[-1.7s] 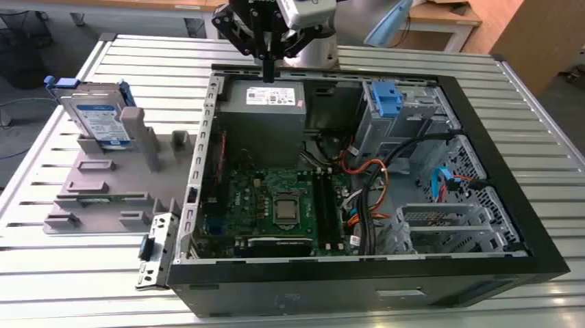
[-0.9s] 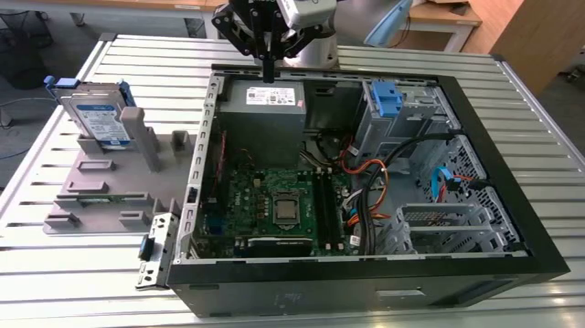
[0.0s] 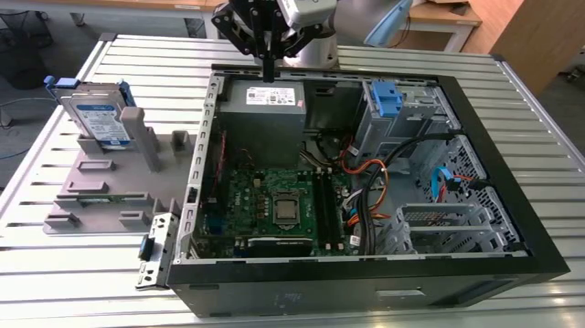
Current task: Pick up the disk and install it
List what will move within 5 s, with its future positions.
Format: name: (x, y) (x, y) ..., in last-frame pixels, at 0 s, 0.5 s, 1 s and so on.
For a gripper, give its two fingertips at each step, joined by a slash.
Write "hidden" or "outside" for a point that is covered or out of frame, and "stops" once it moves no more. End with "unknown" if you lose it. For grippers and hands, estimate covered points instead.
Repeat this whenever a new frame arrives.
gripper: (264, 103)/(263, 103) (264, 102)/(263, 102) (264, 101)/(263, 101) (262, 101)/(262, 101) (255, 101)/(254, 101) (249, 101)/(249, 101) (247, 101)/(247, 101) (241, 102)/(240, 102) (233, 102)/(233, 102) (225, 102)/(224, 102) (219, 102)/(219, 102)

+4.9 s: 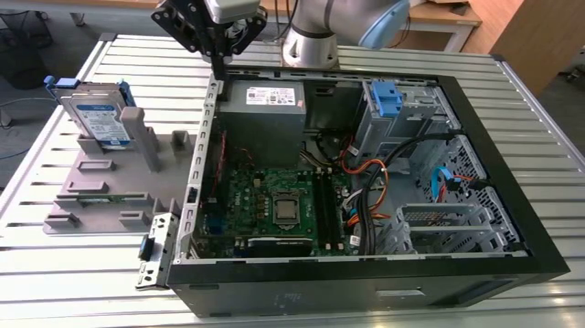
gripper: (220, 102)/(219, 102) (217, 102)/(216, 102) (214, 102)/(213, 102) (210, 102)/(209, 102) (203, 102)/(203, 102) (197, 102)/(196, 102) stops

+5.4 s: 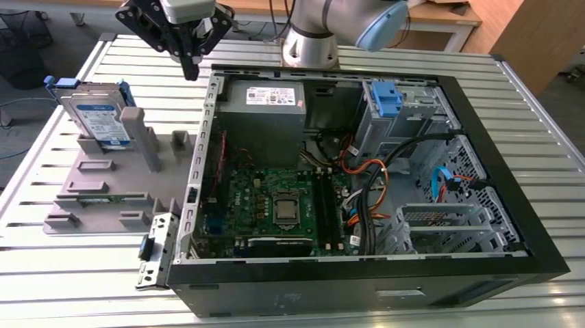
gripper: (192, 102)/(192, 102) (191, 102)/(191, 102) (190, 102)/(190, 102) (190, 103)/(189, 103) (189, 103)/(188, 103) (188, 103)/(188, 103) (187, 103)/(186, 103) (184, 103)/(183, 103) (179, 103)/(179, 103) (175, 104)/(174, 104) (173, 104)/(172, 104)

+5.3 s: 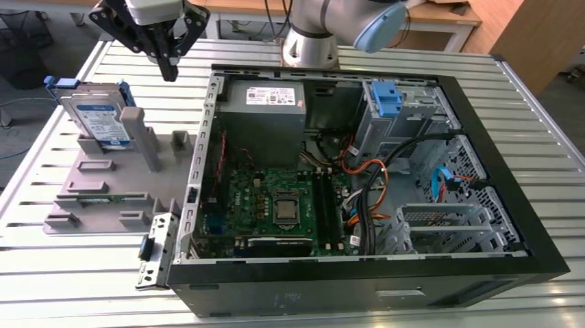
gripper: (172, 104)/(172, 104) (172, 104)/(172, 104) (171, 104)/(170, 104) (167, 105)/(166, 105) (162, 106)/(161, 106) (157, 106)/(156, 106) (154, 107)/(153, 107) (151, 107)/(150, 107) (149, 108)/(148, 108) stops

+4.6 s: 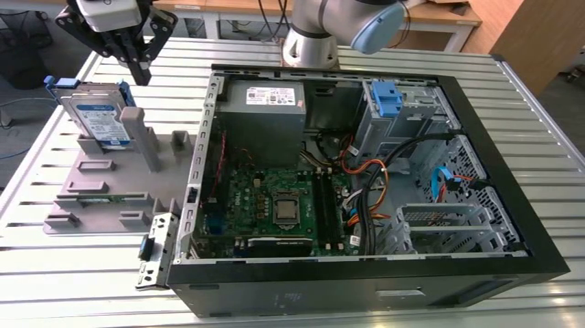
gripper: (147, 108)/(146, 108) (145, 108)/(145, 108) (144, 108)/(143, 108) (142, 109)/(142, 109) (137, 109)/(137, 109) (131, 109)/(130, 109) (125, 109)/(124, 109) (119, 109)/(119, 109) (112, 108)/(111, 108) (107, 108)/(107, 108) (107, 109)/(107, 109)

